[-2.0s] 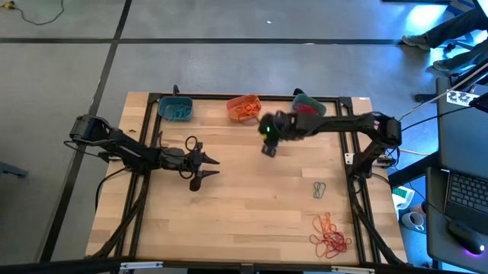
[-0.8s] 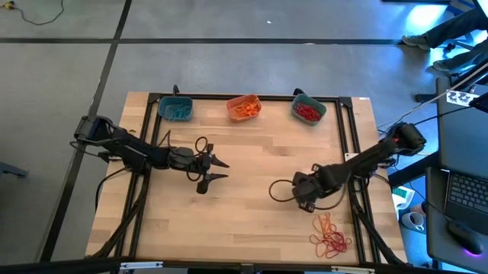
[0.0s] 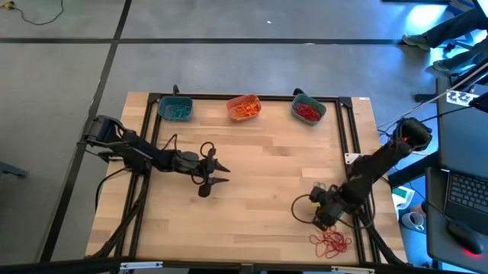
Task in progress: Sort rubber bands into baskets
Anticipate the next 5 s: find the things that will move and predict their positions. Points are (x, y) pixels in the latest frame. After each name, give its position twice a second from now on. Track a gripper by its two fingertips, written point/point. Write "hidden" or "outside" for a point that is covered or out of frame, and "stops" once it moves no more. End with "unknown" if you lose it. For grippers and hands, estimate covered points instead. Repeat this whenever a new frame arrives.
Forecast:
robot's left gripper: (230, 172)/(229, 180) (229, 176)/(227, 184) (229, 176)/(227, 184) (228, 173)/(228, 181) (226, 173)/(226, 181) (221, 170)/(220, 178) stops
robot's right gripper: (318, 216)/(321, 211) (317, 218)/(320, 212) (303, 205)/(303, 204) (284, 174)/(284, 173) (274, 152)/(275, 151) (266, 129)/(267, 128) (255, 103)/(256, 103) (245, 95)/(246, 94) (246, 105)/(251, 99) (265, 129)/(269, 121) (284, 168)/(287, 158)

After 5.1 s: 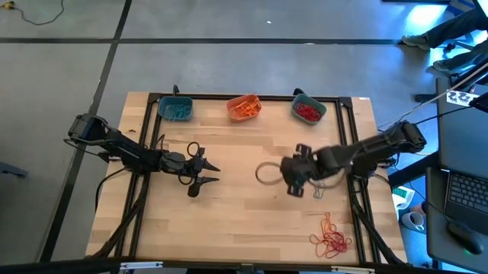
orange rubber band: (327, 222) (327, 222) hidden hidden hidden hidden hidden hidden (257, 109) (249, 106) (246, 107)
robot's left gripper: (220, 171)/(219, 179) (220, 171)/(219, 179) (220, 171)/(219, 179) (219, 172)/(218, 180) (219, 172)/(219, 180) (219, 172)/(219, 180) (219, 172)/(219, 180) (223, 164)/(223, 173) (226, 156)/(226, 164) stops
robot's right gripper: (287, 175)/(289, 166) (308, 204)/(312, 195) (326, 221)/(331, 213) (327, 214)/(334, 207) (329, 213)/(329, 213) (317, 201)/(317, 201) (291, 184)/(292, 183) (271, 145)/(272, 144) (260, 106)/(261, 105) (254, 97)/(257, 95) (262, 110)/(266, 102)

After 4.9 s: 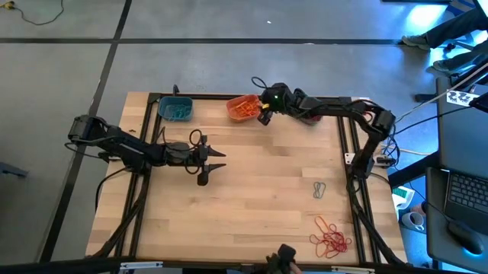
robot's right gripper: (258, 107)/(263, 100) (289, 147)/(293, 139) (310, 200)/(314, 192) (320, 217)/(325, 209) (323, 220)/(327, 212) (316, 219)/(320, 210) (316, 215)/(317, 214) (304, 212)/(304, 212) (287, 194)/(287, 194) (272, 155)/(272, 154) (257, 123)/(257, 122)

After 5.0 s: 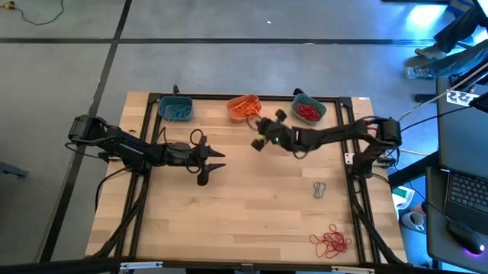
teal rubber band: (319, 190) (319, 190) (319, 190) (319, 190) (319, 190) hidden hidden hidden hidden (266, 167) (255, 169)
robot's left gripper: (225, 157)/(225, 165) (227, 151)/(227, 159) (227, 144)/(228, 152) (227, 144)/(228, 152) (226, 146)/(227, 154) (226, 146)/(227, 154) (226, 147)/(227, 155) stops
robot's right gripper: (257, 123)/(257, 122) (253, 101)/(254, 101) (250, 108)/(254, 103) (260, 131)/(263, 124) (288, 177)/(289, 168) (310, 199)/(313, 192) (317, 195)/(322, 189) (316, 191)/(316, 191) (290, 176)/(290, 176) (261, 161)/(261, 161) (248, 165)/(249, 164)

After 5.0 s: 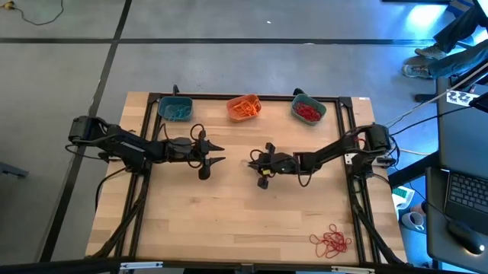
robot's left gripper: (224, 150)/(225, 158) (224, 151)/(225, 158) (231, 153)/(231, 161) (243, 155)/(243, 164) (250, 159)/(250, 169) (250, 164)/(250, 165) (241, 154)/(241, 154) (204, 113)/(204, 113) (180, 96)/(180, 96) (169, 100)/(171, 101) (179, 104)/(185, 108)
robot's right gripper: (248, 165)/(249, 164) (244, 170)/(247, 160) (265, 172)/(267, 162) (272, 169)/(275, 160) stops

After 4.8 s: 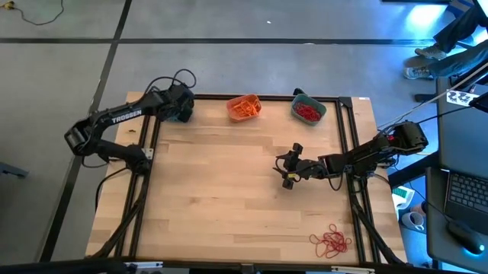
robot's left gripper: (167, 100)/(173, 104) (206, 118)/(210, 124) (229, 154)/(230, 162) (236, 173)/(236, 180) (234, 173)/(234, 180) (232, 173)/(232, 180) (229, 174)/(229, 181) (229, 174)/(228, 181) (229, 174)/(228, 181) (229, 175)/(228, 182) (223, 172)/(223, 179)
robot's right gripper: (273, 168)/(276, 158) (273, 168)/(276, 158) (273, 168)/(276, 158) (272, 177)/(273, 167) (296, 206)/(298, 196) (326, 225)/(333, 217) (333, 229)/(337, 223) (332, 224)/(332, 224) (308, 211)/(308, 211) (292, 185)/(292, 185) (301, 140)/(301, 140)

